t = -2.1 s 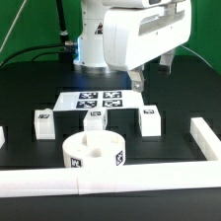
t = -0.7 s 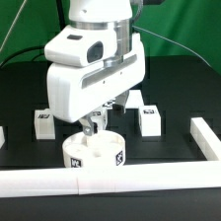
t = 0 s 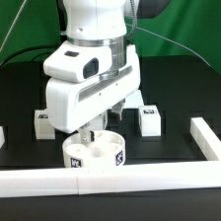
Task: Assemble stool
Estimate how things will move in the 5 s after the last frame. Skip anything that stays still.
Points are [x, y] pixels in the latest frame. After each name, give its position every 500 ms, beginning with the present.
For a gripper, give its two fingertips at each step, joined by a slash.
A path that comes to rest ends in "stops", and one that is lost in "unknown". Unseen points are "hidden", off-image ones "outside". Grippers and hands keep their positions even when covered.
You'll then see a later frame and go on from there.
round white stool seat: [94, 152] [95, 150] [97, 147] [97, 147] [141, 149] [158, 152] [166, 153] [177, 153] [175, 153] [174, 153] [172, 153]
gripper: [89, 140]/[111, 124] [89, 143]/[111, 126] [95, 138]/[106, 130] [95, 138]/[106, 130] [135, 141]/[142, 133] [152, 145]/[158, 136] [163, 146]/[169, 137] [175, 146]/[180, 137] [173, 149]/[181, 134] [172, 151]/[182, 133] [166, 142]/[178, 124]

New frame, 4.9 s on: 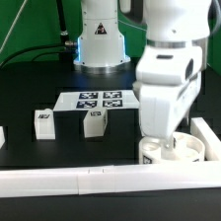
white stool leg: [150, 120] [150, 120] [150, 120] [150, 120] [150, 120] [150, 120] [150, 120] [150, 120] [150, 120] [152, 112] [155, 97]
gripper: [171, 149]/[181, 131] [146, 118]/[168, 106] [140, 123]/[174, 114] [138, 122]/[175, 117] [139, 115]/[175, 110] [138, 113]/[174, 108] [135, 116]/[170, 111] [133, 128]/[167, 124] [141, 126]/[159, 124] [141, 126]/[159, 124] [143, 90]/[162, 85]

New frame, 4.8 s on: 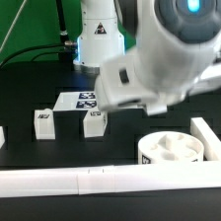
round white stool seat: [171, 152] [171, 152] [171, 152] [171, 152] [171, 152] [171, 152] [171, 152] [172, 151] [173, 151] [177, 152] [176, 152]
white stool leg: [154, 100] [157, 93] [167, 77] [170, 97] [177, 106] [183, 114] [187, 120] [191, 125] [196, 130] [201, 131] [201, 131]
gripper: [145, 107]/[163, 103] [146, 96]/[166, 91] [159, 79]/[180, 73] [160, 92]/[183, 87] [158, 105]/[181, 102] [184, 102]/[207, 97] [177, 112]/[200, 107] [180, 118]/[203, 113] [186, 122]/[208, 118] [190, 122]/[212, 118] [181, 124]/[219, 116]

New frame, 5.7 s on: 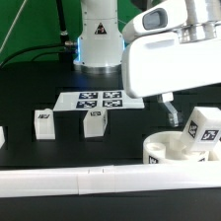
round white stool seat: [176, 152] [176, 152] [176, 152] [176, 152] [177, 151] [177, 151] [177, 151] [176, 152] [173, 152] stops
white stool leg: [202, 131] [202, 131] [202, 131] [202, 131] [201, 130] [196, 129] [190, 128] [188, 127] [186, 126] stops
gripper: [183, 124]/outside [182, 129]/outside [177, 129]/outside [180, 131]/outside [188, 127]/[213, 124] [187, 126]/[212, 127] [186, 122]/[202, 129] [198, 122]/[204, 131] [211, 123]/[211, 133] [202, 100]/outside [195, 99]/outside

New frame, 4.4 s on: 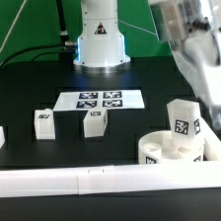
white stool leg: [186, 125] [186, 125] [186, 125] [186, 125] [186, 125] [186, 125] [187, 125] [185, 125] [186, 125] [188, 125] [193, 125]
gripper: [205, 107]/[219, 121] [196, 99]/outside [184, 96]/outside [180, 103]/outside [181, 112]/[209, 97] [179, 117]/[206, 103] [186, 112]/[201, 107] [192, 109]/[193, 109] [187, 106]/[197, 100] [175, 114]/[205, 102] [182, 127]/[211, 115]

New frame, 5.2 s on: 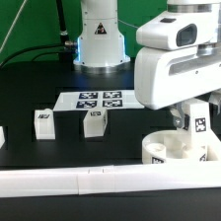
white stool leg: [194, 124] [197, 123] [201, 124] [201, 124] [200, 125] [205, 126] stops
gripper: [184, 126]/[209, 116] [187, 123]/[208, 119] [190, 123]/[213, 124] [192, 122]/[213, 126] [196, 121]/[208, 129] [207, 122]/[209, 133] [201, 98]/outside [195, 102]/outside [191, 107]/outside [194, 112]/outside [195, 117]/[219, 103]

